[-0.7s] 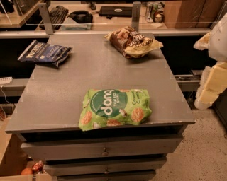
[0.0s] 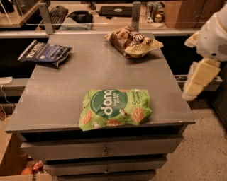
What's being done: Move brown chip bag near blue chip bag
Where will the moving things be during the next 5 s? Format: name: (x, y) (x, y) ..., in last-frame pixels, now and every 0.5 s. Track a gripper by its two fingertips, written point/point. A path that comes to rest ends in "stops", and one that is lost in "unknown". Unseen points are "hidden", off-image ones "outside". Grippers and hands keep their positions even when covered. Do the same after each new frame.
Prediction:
brown chip bag: (132, 42) (132, 42) (132, 42) (132, 42) (132, 42) (133, 41) (132, 40) (128, 41) (125, 41) (120, 39) (107, 34)
robot gripper: (187, 97)/(187, 43) (160, 78)/(164, 34) (141, 65)/(150, 28) (132, 59)/(141, 28) (128, 56)/(137, 29) (128, 54)/(135, 30) (126, 51)/(132, 33) (125, 46)/(129, 35) (124, 43)/(128, 35) (120, 41)/(123, 33) (109, 35)/(112, 26)

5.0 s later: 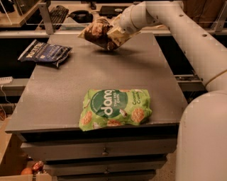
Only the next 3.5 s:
brown chip bag: (107, 34) (98, 33) (88, 32) (83, 32) (83, 36) (84, 39) stops
robot gripper: (109, 35)/(112, 26) (100, 33)/(103, 25) (91, 32)/(95, 24) (84, 33)/(88, 23) (83, 38)/(88, 21) (83, 45)/(91, 16) (99, 48)/(111, 9) (113, 47)/(129, 5)

